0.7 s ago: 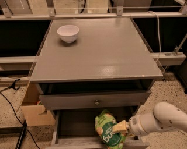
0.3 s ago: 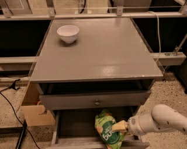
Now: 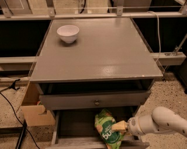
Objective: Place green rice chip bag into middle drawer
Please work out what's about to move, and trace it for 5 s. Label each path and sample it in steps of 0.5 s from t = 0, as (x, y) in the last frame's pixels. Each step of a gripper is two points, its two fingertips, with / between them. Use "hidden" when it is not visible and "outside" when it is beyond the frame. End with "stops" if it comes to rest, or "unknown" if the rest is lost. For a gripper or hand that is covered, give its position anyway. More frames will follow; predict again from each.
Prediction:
green rice chip bag: (110, 129) (108, 129) (106, 127) (104, 124) (101, 121) (99, 120) (98, 121) (96, 122) stops
robot gripper: (112, 127)/(113, 131) (110, 127)/(112, 130) (108, 125)/(110, 128) (106, 121)/(108, 125) (104, 118)/(105, 121) (101, 117)/(102, 120) (99, 118)/(101, 121) (98, 120)/(99, 123) (97, 120)/(99, 123) (97, 120)/(99, 123) (95, 118)/(98, 124)

